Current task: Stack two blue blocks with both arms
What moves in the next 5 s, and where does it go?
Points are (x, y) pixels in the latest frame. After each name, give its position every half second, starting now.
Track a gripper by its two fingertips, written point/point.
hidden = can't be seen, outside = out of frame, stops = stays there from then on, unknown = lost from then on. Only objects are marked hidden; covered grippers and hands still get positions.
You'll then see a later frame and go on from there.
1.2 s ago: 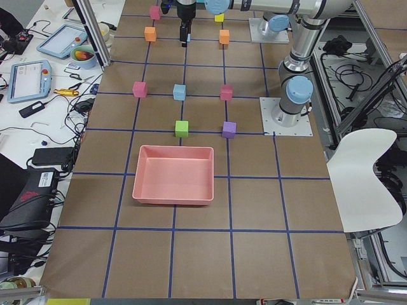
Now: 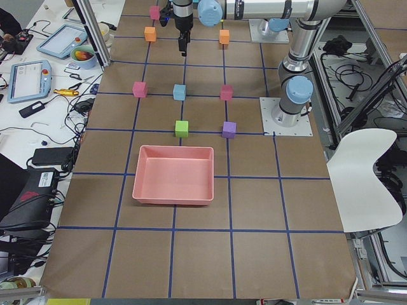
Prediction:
light blue block: (179, 92) (179, 92) (179, 92) (179, 92) (179, 92) (178, 91) (176, 88) (173, 86) (167, 81) (161, 77) (156, 73)
light blue block: (185, 36) (185, 36) (185, 35) (184, 34) (183, 33) hidden hidden hidden hidden hidden (158, 60)
right gripper: (184, 56)/(184, 49) (180, 72)/(180, 64) (178, 82)/(179, 75) (178, 89)/(179, 81) (178, 95)/(179, 88) (176, 95)/(177, 88) (174, 92)/(175, 86) (171, 89)/(173, 83) (165, 85)/(167, 79) (159, 81)/(160, 75) (154, 76)/(155, 70)
left gripper: outside outside outside outside (181, 36)/(181, 30) (175, 39)/(175, 34) (165, 45)/(166, 40) (156, 51)/(157, 46) (156, 55)/(157, 50) (156, 59)/(157, 53) (156, 62)/(157, 56)

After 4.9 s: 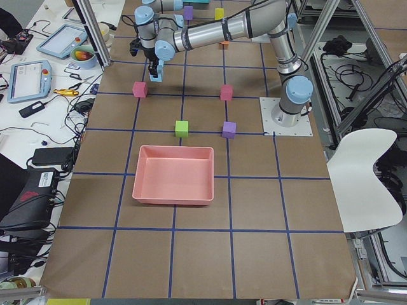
light blue block: (156, 74) (154, 65) (153, 52) (155, 50) stops
right gripper: (154, 78)/(155, 71) (152, 69)/(154, 63) (152, 56)/(153, 51) (154, 54)/(155, 48) (155, 54)/(156, 49) (156, 55)/(156, 49) (158, 55)/(158, 48) (167, 52)/(167, 46) (176, 50)/(176, 43) (182, 50)/(182, 44) (184, 53)/(184, 46)
left gripper: (156, 62)/(157, 57) (156, 59)/(157, 53) (155, 47)/(155, 42) (155, 40)/(156, 34) (156, 36)/(157, 30) (156, 34)/(157, 29) (156, 34)/(157, 29) outside outside outside outside

